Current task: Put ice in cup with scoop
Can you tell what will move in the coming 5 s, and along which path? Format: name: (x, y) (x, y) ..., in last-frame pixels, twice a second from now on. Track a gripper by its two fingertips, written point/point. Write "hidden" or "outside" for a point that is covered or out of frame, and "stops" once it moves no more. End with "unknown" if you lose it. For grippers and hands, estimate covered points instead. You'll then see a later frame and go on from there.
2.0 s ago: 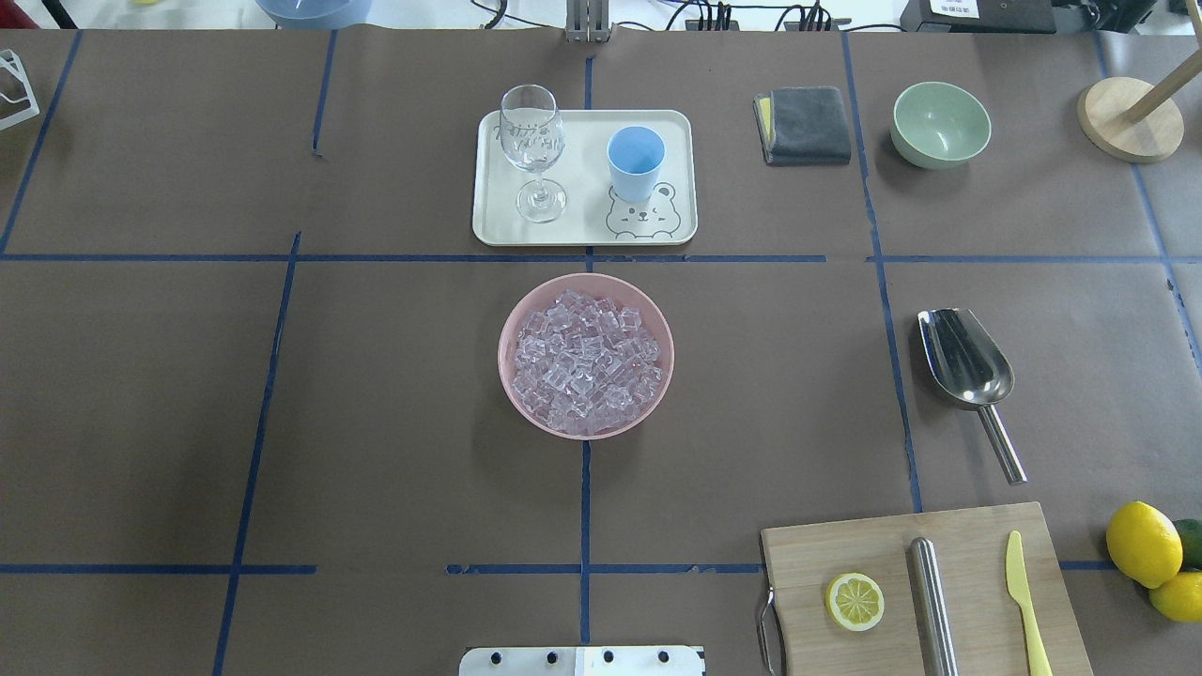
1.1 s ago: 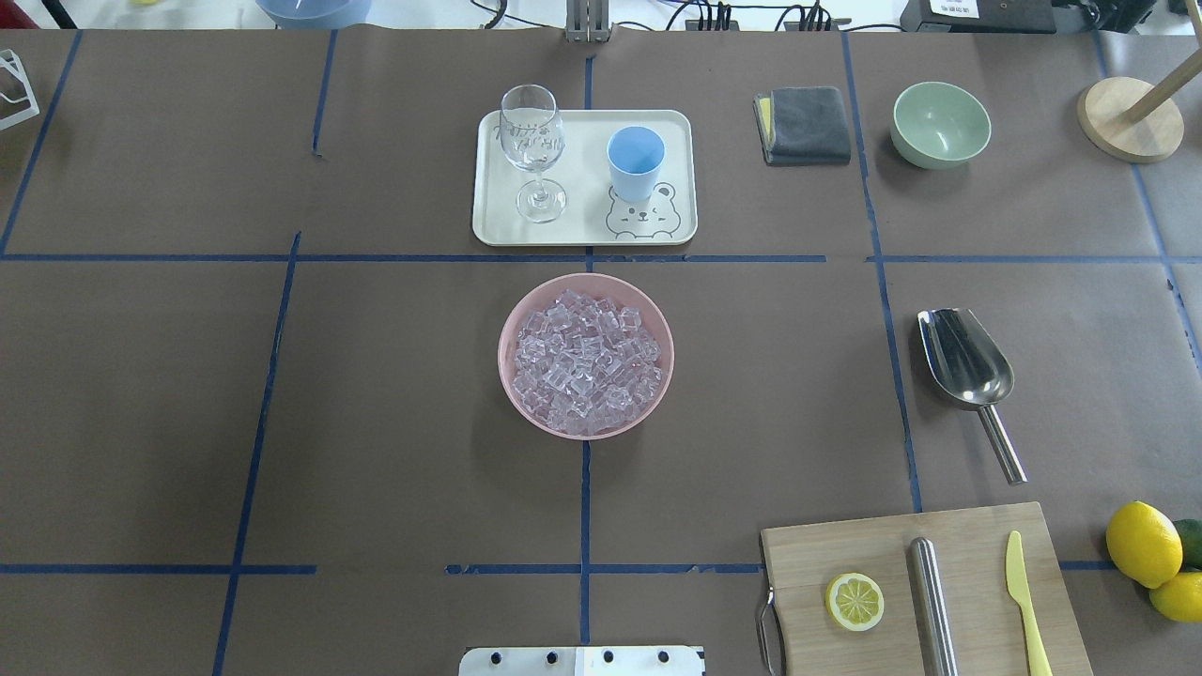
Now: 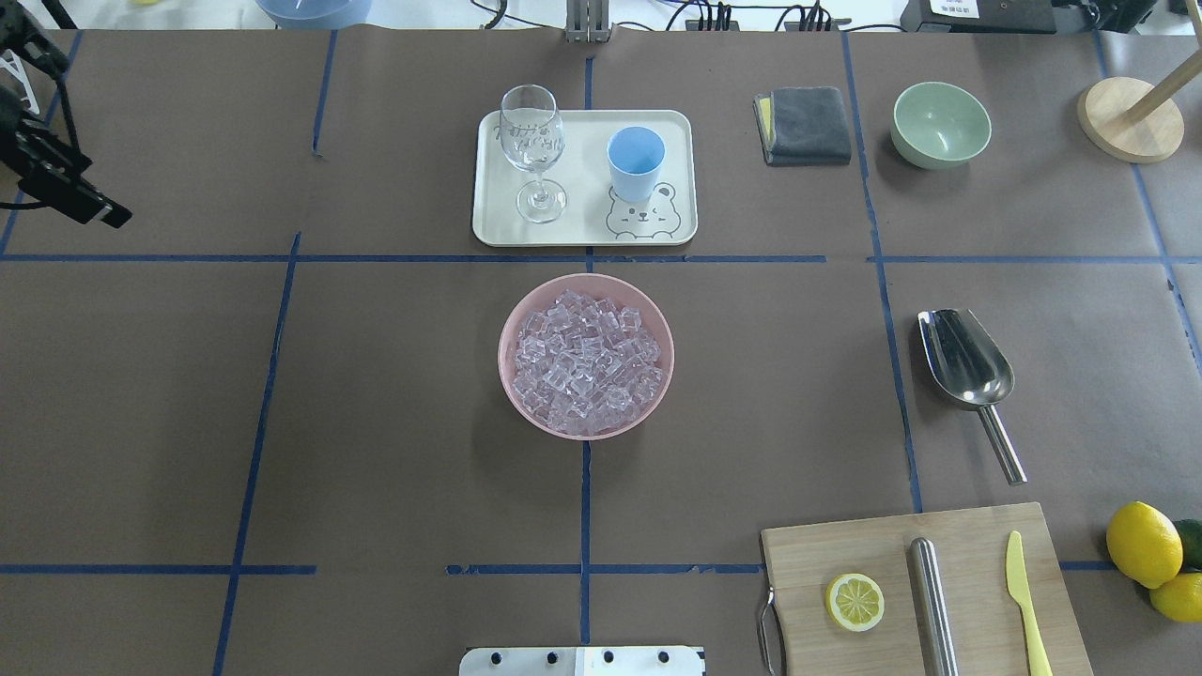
metal ice scoop: (971, 376) (971, 376) (971, 376) (971, 376) (971, 376) (971, 376) (966, 368) (960, 353) (945, 286) (902, 238) (871, 213)
robot's left gripper: (87, 173)/(122, 221) (169, 181)/(196, 234) (227, 184)/(244, 248) (259, 208)/(270, 272) (270, 220)/(280, 284) (275, 229)/(285, 292) (276, 229)/(285, 292) (279, 227)/(288, 291) (294, 224)/(301, 290) (306, 227)/(313, 294) (334, 237)/(337, 306)
robot's right gripper: outside (1091, 267)/(1164, 268) (1025, 335)/(1097, 335) (984, 404)/(1055, 397) (956, 444)/(1024, 432) (959, 450)/(1017, 439) (977, 448)/(996, 444) (970, 430)/(986, 427) (950, 371)/(967, 369) (903, 321)/(921, 319) (906, 298)/(921, 288)

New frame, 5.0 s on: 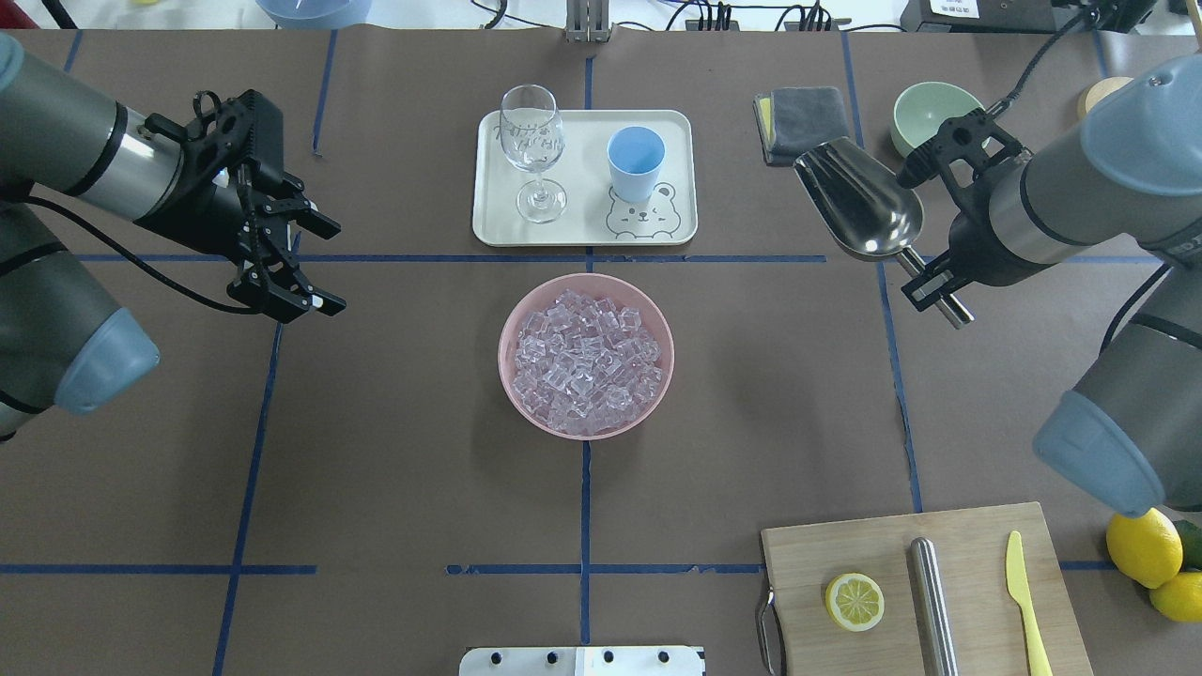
metal ice scoop: (870, 212) (842, 255) (815, 281) (769, 295) (746, 322) (726, 332) (700, 332) (677, 343) (669, 360) (668, 364) (677, 358)
robot's left gripper: (336, 239)/(338, 307) (377, 277)/(377, 346) (429, 319)/(428, 387) (469, 349)/(466, 416) (488, 351)/(486, 417) (503, 345)/(505, 409) stops
robot's right gripper: (906, 298)/(921, 288) (910, 321)/(920, 306) (898, 325)/(905, 308) (850, 331)/(856, 313) (831, 337)/(834, 318) (809, 336)/(811, 317) (777, 324)/(777, 305) (758, 322)/(757, 302) (752, 340)/(750, 322) stops

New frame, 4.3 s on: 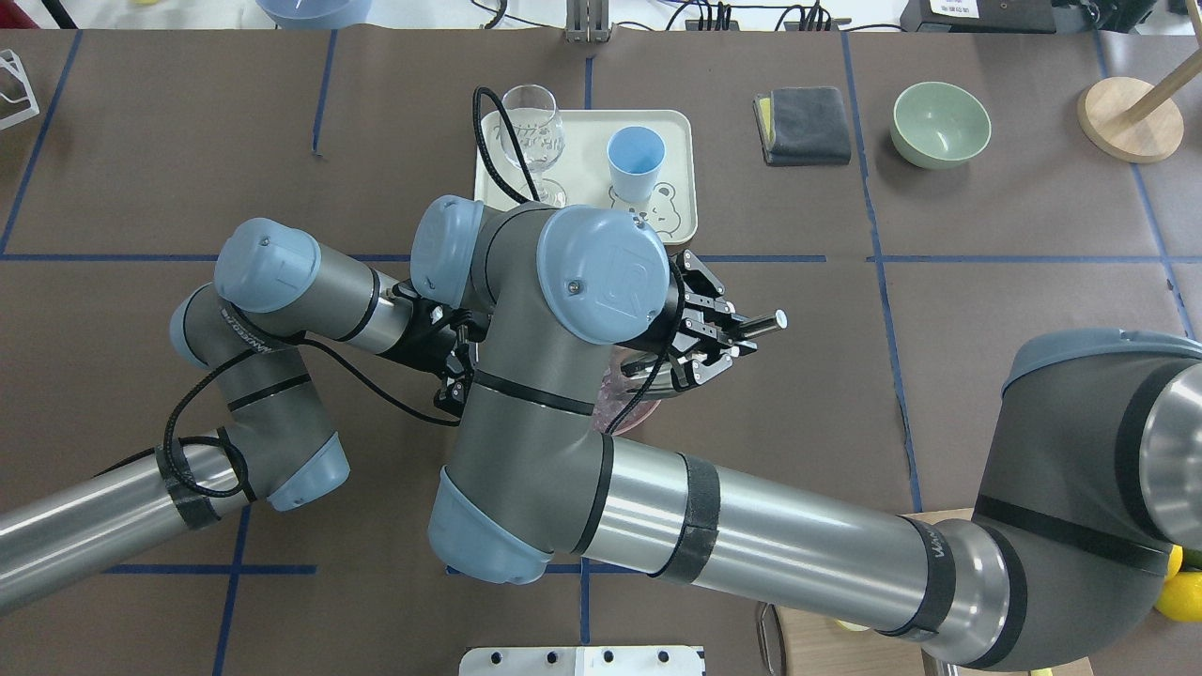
metal ice scoop: (665, 366) (673, 360) (682, 354) (689, 350) (683, 353) (668, 358) (652, 361) (644, 361) (642, 362) (639, 364) (631, 359)
robot's right gripper: (749, 349)/(747, 330) (749, 347)/(746, 329) (760, 336)/(757, 318) (775, 325)/(771, 307) (770, 330)/(767, 311) (751, 336)/(747, 318) (732, 340)/(728, 322) (722, 339)/(718, 322) (734, 340)/(730, 323) (723, 340)/(720, 323) (713, 347)/(711, 330)

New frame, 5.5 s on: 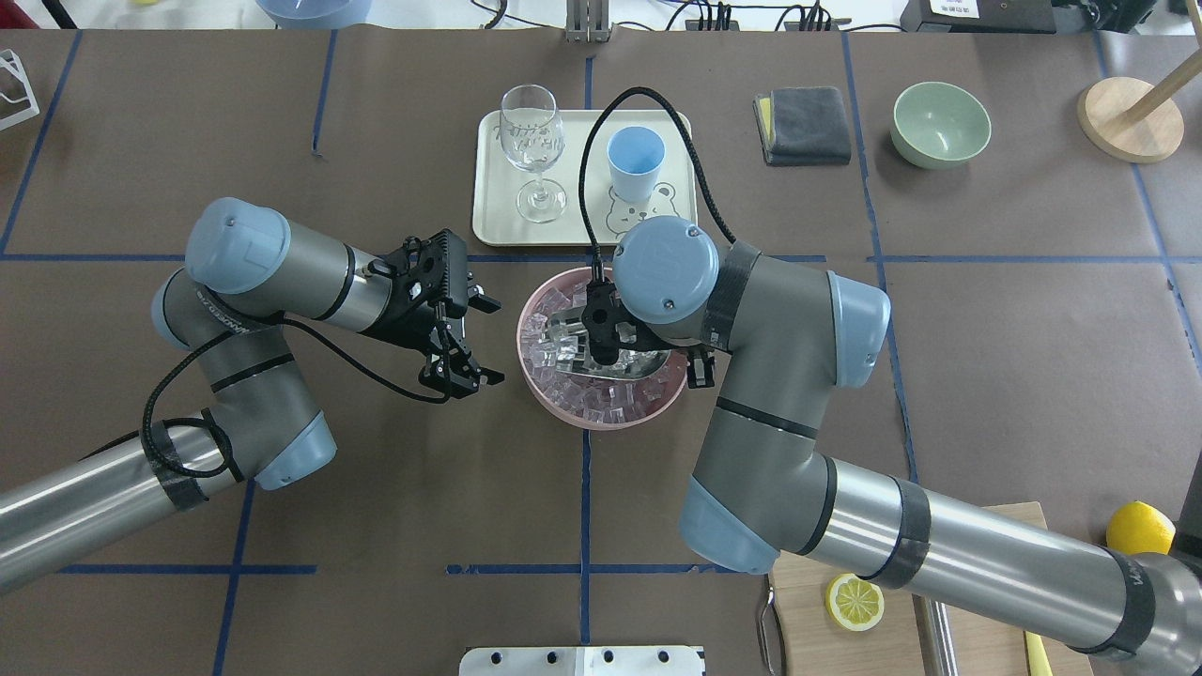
metal ice scoop: (629, 346) (629, 310) (644, 257) (714, 159) (762, 125) (774, 114) (748, 116) (729, 119) (711, 122) (701, 130) (698, 135)
robot's left gripper: (496, 314)/(498, 379) (494, 313)/(497, 379) (472, 307)/(476, 371) (389, 264)/(398, 327) (233, 183)/(258, 242) (55, 139)/(97, 190) outside outside outside stops
robot's right gripper: (704, 349)/(703, 333) (706, 333)/(705, 316) (722, 292)/(722, 275) (793, 215)/(796, 197) (844, 192)/(853, 176) (842, 190)/(851, 177) (810, 196)/(822, 184) (795, 207)/(807, 196) (775, 210)/(788, 198) stops

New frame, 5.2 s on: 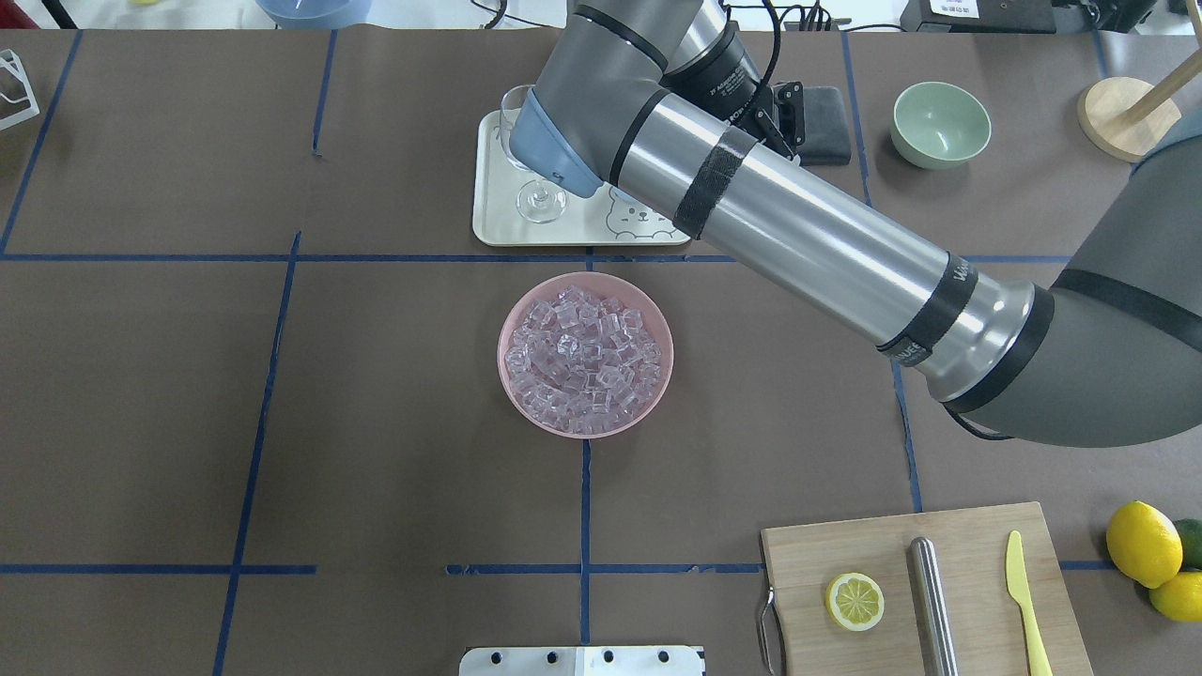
metal ice scoop: (697, 137) (698, 147) (704, 156) (706, 154) (722, 139) (738, 123) (869, 98) (953, 152) (1012, 241) (1023, 300) (1003, 348)
robot's right gripper: (783, 210)/(796, 197) (782, 216)/(795, 202) (783, 218)/(795, 203) (784, 216)/(796, 201) (785, 208)/(797, 193) (793, 196)/(806, 181) (906, 197)/(921, 184) (1003, 253)/(1023, 245) (1030, 336)/(1052, 334) (1027, 393)/(1046, 392) (1005, 439)/(1024, 439)

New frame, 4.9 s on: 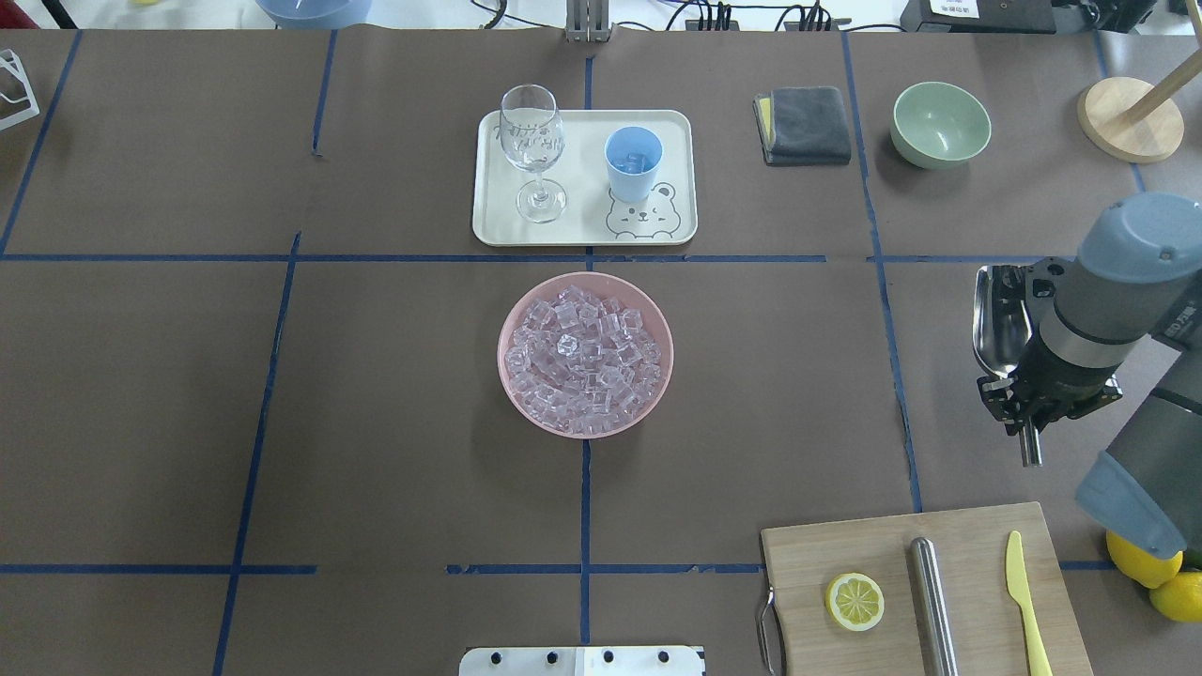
metal ice scoop: (1007, 340) (994, 369) (999, 378) stops
robot's right gripper: (1009, 430)/(1027, 430) (996, 459)/(1015, 458) (1000, 467)/(1018, 466) (990, 466)/(1048, 460) (1013, 389)/(1093, 389) (1090, 301)/(1174, 299) outside outside outside outside outside

